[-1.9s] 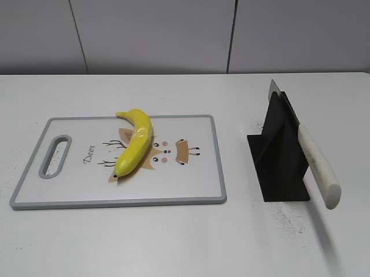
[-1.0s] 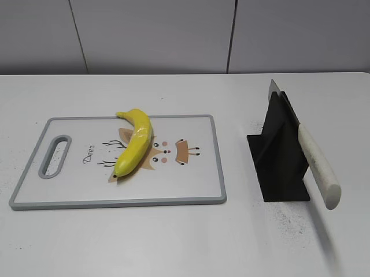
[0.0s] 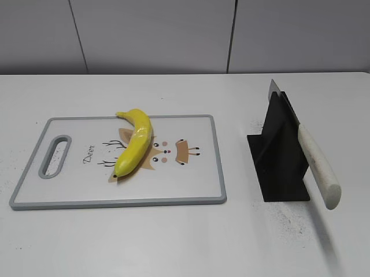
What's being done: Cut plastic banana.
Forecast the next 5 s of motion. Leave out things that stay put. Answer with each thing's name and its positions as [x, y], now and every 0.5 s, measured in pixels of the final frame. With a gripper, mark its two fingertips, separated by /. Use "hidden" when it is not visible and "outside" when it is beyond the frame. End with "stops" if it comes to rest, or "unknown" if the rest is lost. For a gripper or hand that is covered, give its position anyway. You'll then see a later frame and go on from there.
toy knife with white handle: [302, 138] [302, 138] [302, 138] [302, 138] [302, 138] [302, 139] [306, 127] [311, 107] [314, 66] [280, 45] [211, 60]
robot's right gripper: outside outside outside outside [293, 171]/[331, 170] [294, 182]/[314, 183] [302, 182]/[313, 183] [311, 153]/[323, 154] [326, 89]/[339, 90] [312, 68]/[320, 63] [261, 77]/[263, 70]

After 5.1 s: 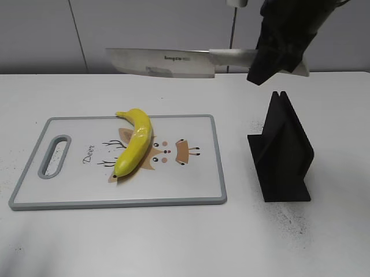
toy knife with white handle: [199, 63] [167, 90] [154, 93] [148, 93] [149, 91] [151, 89] [153, 94] [156, 99] [170, 86] [188, 69] [205, 51]
robot's left gripper: outside [26, 57]/[35, 92] [72, 71]/[72, 99] [88, 90]/[87, 114] [92, 99]/[92, 101] [96, 107]/[96, 107] [110, 138]/[110, 138] [105, 115]/[105, 115] [98, 91]/[97, 93] [106, 65]/[111, 98] [49, 56]/[75, 75]
robot's right gripper: [252, 79]/[254, 72] [227, 96]/[225, 89] [207, 100]/[206, 94] [203, 101]/[202, 94] [203, 99]/[202, 93] [203, 100]/[202, 94] [202, 142]/[202, 137] [209, 123]/[208, 117] [211, 101]/[210, 95] [217, 105]/[217, 99] [230, 72]/[234, 67]

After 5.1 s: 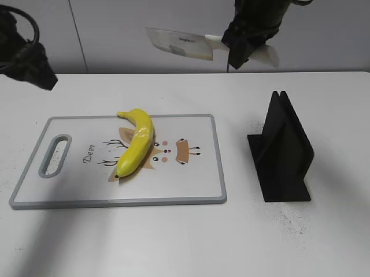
toy knife with white handle: [209, 47] [238, 40] [272, 72] [301, 95] [316, 111] [324, 114] [321, 117] [318, 119] [312, 124] [302, 138] [302, 138]
robot's left gripper: [26, 71]/[57, 86] outside outside outside outside stops
robot's right gripper: [232, 65]/[238, 61] [248, 58]/[257, 56] [277, 96]/[287, 95] [309, 122]/[321, 121] [330, 137]/[343, 137] [330, 147]/[342, 148] [322, 156]/[334, 157] [318, 147]/[330, 148] [312, 156]/[324, 157] [306, 162]/[323, 164] [288, 129]/[327, 129]

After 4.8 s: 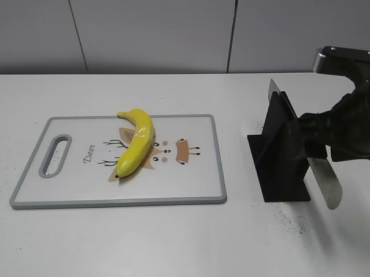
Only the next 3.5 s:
robot's right gripper: [293, 154]/[331, 157] [308, 75]/[348, 65] outside outside outside stops

